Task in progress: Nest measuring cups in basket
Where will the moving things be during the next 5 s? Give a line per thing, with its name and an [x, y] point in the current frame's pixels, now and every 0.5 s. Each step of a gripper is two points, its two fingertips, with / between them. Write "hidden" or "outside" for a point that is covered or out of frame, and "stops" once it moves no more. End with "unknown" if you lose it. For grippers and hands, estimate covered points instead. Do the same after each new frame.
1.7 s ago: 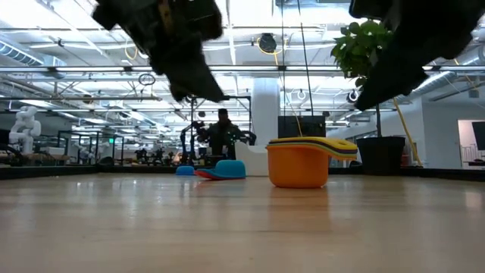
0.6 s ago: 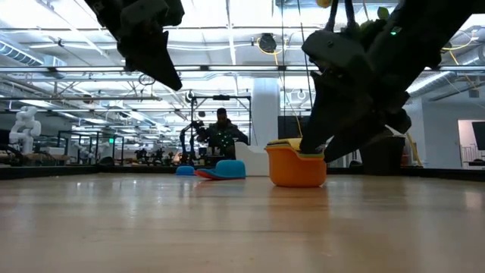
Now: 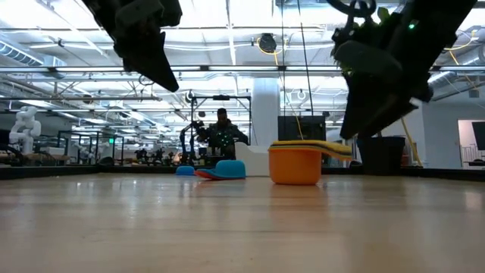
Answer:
orange stack of nested measuring cups: [302, 160] [302, 160] [301, 160] [296, 159] [285, 159] [279, 159] [277, 160] [273, 159] [256, 155] [237, 152] [241, 152]
robot's left gripper: [177, 90]/[177, 89] [176, 87]/[176, 86] [176, 87]/[176, 86] [176, 87]/[176, 86] [176, 87]/[176, 86] [176, 87]/[176, 86] [176, 87]/[177, 86] [181, 83]/[182, 82] [189, 76]/[190, 75] stops
robot's right gripper: [346, 137]/[362, 137] [339, 118]/[355, 123] [327, 137]/[342, 138] [321, 156]/[344, 155] [315, 156]/[332, 152] [321, 146]/[324, 139] [317, 138]/[321, 133] [319, 164]/[324, 160] [317, 162]/[318, 160] [278, 132]/[280, 133] [283, 157]/[284, 157]

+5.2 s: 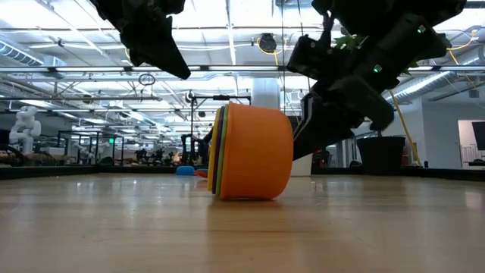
orange stack of nested measuring cups: [250, 152] [250, 152] [258, 152] [266, 152] [275, 152] [283, 152] [286, 152] [286, 151] [284, 146] [271, 132] [258, 117]
robot's left gripper: [189, 78]/[189, 77] [176, 127]/[176, 124] [196, 190]/[196, 189] [257, 147]/[258, 146] [207, 161]/[207, 160] [281, 164]/[282, 163] [246, 143]/[246, 142] [232, 112]/[233, 111] [230, 115]/[230, 114] [183, 109]/[184, 109] [146, 75]/[147, 75]
robot's right gripper: [286, 158]/[285, 157] [302, 159]/[290, 157] [332, 176]/[317, 172] [324, 135]/[314, 135] [349, 146]/[337, 145] [348, 145]/[336, 145] [347, 154]/[329, 152] [331, 184]/[312, 175] [315, 179]/[313, 178] [303, 109]/[303, 107] [309, 88]/[309, 85]

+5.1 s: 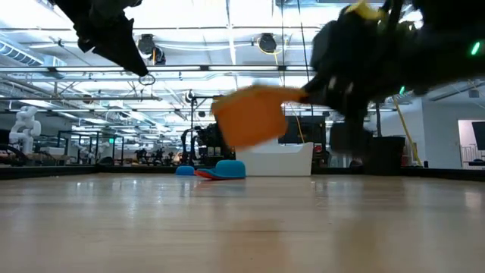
orange stack of nested measuring cups: [255, 114] [235, 149] [231, 152] [221, 154] [209, 157] [200, 158] stops
teal measuring cup: [225, 170] [225, 170] [225, 170] [225, 170] [225, 170] [225, 170] [225, 170] [225, 170] [228, 168] [236, 163] [243, 166]
red measuring cup: [222, 172] [222, 172] [222, 172] hidden [222, 172] [222, 172] [222, 172] [222, 172] [226, 172] [231, 171] [234, 170]
robot's left gripper: [147, 75]/[148, 74] [166, 58]/[166, 57] [170, 48]/[171, 46] [169, 49]/[170, 47] [168, 49]/[169, 47] [171, 56]/[172, 54] [184, 116]/[187, 121] [205, 160]/[194, 174] [209, 170]/[200, 179] [222, 170]/[222, 171] [229, 166]/[229, 166]
robot's right gripper: [302, 100]/[303, 96] [284, 126]/[285, 121] [281, 133]/[281, 119] [272, 145]/[273, 125] [275, 155]/[270, 138] [300, 114]/[288, 106] [330, 114]/[318, 108] [323, 84]/[316, 79] [317, 91]/[312, 85] stops

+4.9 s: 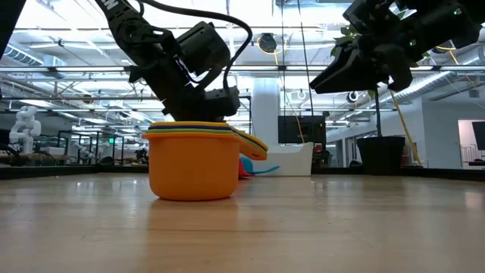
teal measuring cup: [242, 165] [245, 168] [251, 169] [241, 169] [238, 168] [231, 170] stops
robot's left gripper: [229, 166]/[229, 166] [226, 169]/[226, 170] [220, 173]/[219, 174] [212, 174]/[212, 174] [212, 173]/[210, 175] [208, 166]/[204, 174] [204, 156]/[194, 178] [188, 145]/[181, 162] [176, 151]/[171, 166] [180, 163]/[178, 177] [190, 163]/[188, 176]
robot's right gripper: [316, 89]/[312, 85] [311, 104]/[312, 103] [305, 160]/[305, 156] [285, 167]/[286, 164] [273, 178]/[273, 178] [270, 144]/[270, 144] [279, 164]/[280, 163] [270, 180]/[270, 180] [279, 179]/[279, 178] [274, 166]/[274, 166] [269, 161]/[270, 161]

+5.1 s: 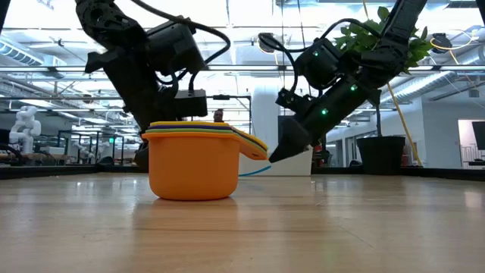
robot's left gripper: [190, 164]/[188, 177] [192, 170]/[191, 182] [193, 170]/[192, 183] [195, 169]/[195, 182] [205, 165]/[205, 176] [201, 166]/[201, 178] [209, 163]/[210, 174] [209, 163]/[209, 174] [206, 165]/[207, 176] [207, 166]/[208, 177] [210, 164]/[211, 174]
robot's right gripper: [272, 162]/[272, 162] [269, 164]/[269, 164] [272, 160]/[272, 160] [272, 167]/[273, 167] [268, 166]/[268, 166] [277, 170]/[278, 169] [263, 176]/[263, 176] [255, 171]/[256, 171] [261, 175]/[262, 175] [251, 182]/[251, 182] [241, 176]/[241, 176]

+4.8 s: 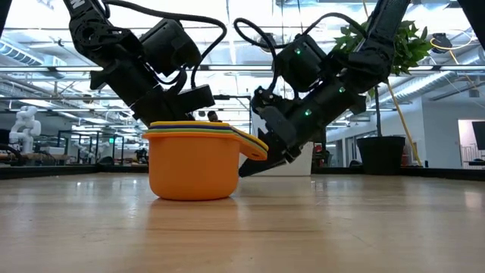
red measuring cup: hidden hidden hidden [222, 172] [226, 172] [226, 172] [227, 172] [221, 157] [227, 111] [224, 56] [210, 30]
robot's left gripper: [210, 164]/[211, 174] [202, 170]/[201, 182] [215, 172]/[215, 183] [207, 174]/[206, 186] [225, 169]/[223, 184] [231, 172]/[228, 187] [225, 182]/[224, 186] [227, 147]/[227, 148] [224, 81]/[224, 81] [203, 4]/[202, 3] outside
robot's right gripper: [241, 176]/[241, 176] [242, 177]/[242, 177] [239, 173]/[239, 173] [238, 162]/[239, 162] [266, 119]/[266, 119] [288, 103]/[288, 103] [288, 101]/[288, 101] [280, 96]/[281, 96] [276, 89]/[276, 89] [289, 85]/[289, 85] [313, 87]/[313, 87]

